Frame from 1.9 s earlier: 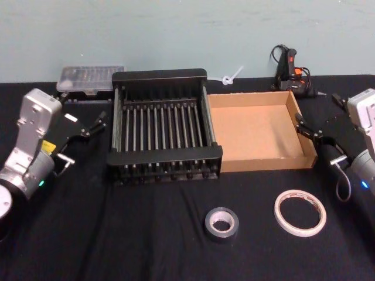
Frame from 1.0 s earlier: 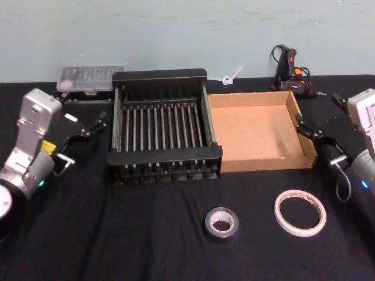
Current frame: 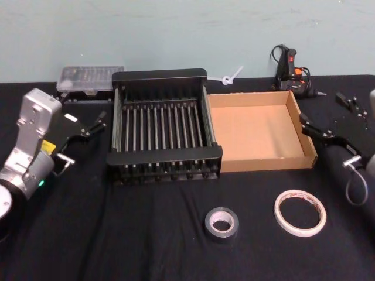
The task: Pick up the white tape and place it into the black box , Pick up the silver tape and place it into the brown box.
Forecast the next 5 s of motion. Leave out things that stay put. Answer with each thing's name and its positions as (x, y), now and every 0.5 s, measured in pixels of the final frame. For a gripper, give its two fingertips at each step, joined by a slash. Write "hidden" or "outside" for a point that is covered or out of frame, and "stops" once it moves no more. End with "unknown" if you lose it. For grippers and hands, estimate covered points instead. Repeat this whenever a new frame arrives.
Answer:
white tape roll: (300, 213) (300, 213) (300, 213) (300, 213) (300, 213) (300, 213) (300, 213) (300, 213) (299, 214) (295, 215) (292, 215)
robot's right gripper: (301, 114)/(335, 97) (303, 138)/(336, 121) (302, 175)/(331, 157) (296, 195)/(324, 176) (292, 203)/(319, 185) (289, 206)/(316, 188) (289, 207)/(315, 190) (288, 208)/(314, 190) (291, 205)/(310, 192) (298, 201)/(306, 196) (301, 200)/(304, 198)

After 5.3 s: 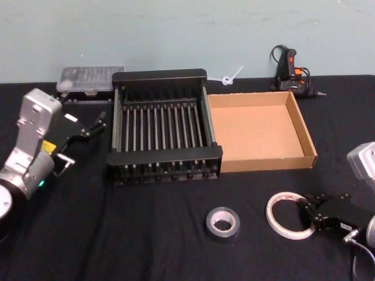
white tape roll: (292, 215) (289, 203) (275, 164) (246, 136) (220, 125) (199, 121) (186, 128) (185, 141) stops
robot's right gripper: (301, 200)/(304, 198) (300, 186)/(303, 184) (288, 147)/(292, 145) (255, 116)/(259, 114) (222, 111)/(225, 108) (196, 104)/(199, 101) (195, 103)/(199, 100) (188, 108)/(203, 94) (186, 113)/(211, 90) (212, 129)/(236, 104) (227, 177)/(247, 149)

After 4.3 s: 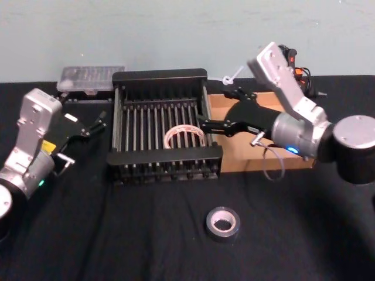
silver tape roll: (223, 224) (223, 224) (223, 224) (223, 224) (223, 224) (223, 224) (223, 224) (223, 223) (224, 222) (227, 220) (233, 196)
robot's right gripper: (198, 116)/(223, 93) (225, 157)/(247, 129) (223, 202)/(242, 173) (220, 213)/(239, 184) (219, 213)/(238, 186) (218, 219)/(236, 191) (218, 220)/(236, 192) (219, 219)/(235, 194) (223, 212)/(231, 200) (227, 208)/(230, 204) (234, 184)/(238, 180)

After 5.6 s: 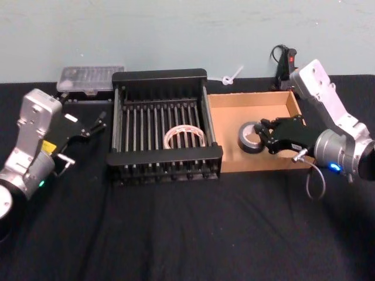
silver tape roll: (253, 138) (257, 126) (262, 136) (268, 145) stops
robot's right gripper: (257, 127)/(261, 123) (261, 117)/(266, 114) (258, 119)/(266, 114) (251, 123)/(271, 110) (248, 125)/(275, 108) (265, 111)/(296, 92) (285, 141)/(319, 120) (284, 139)/(318, 118) stops

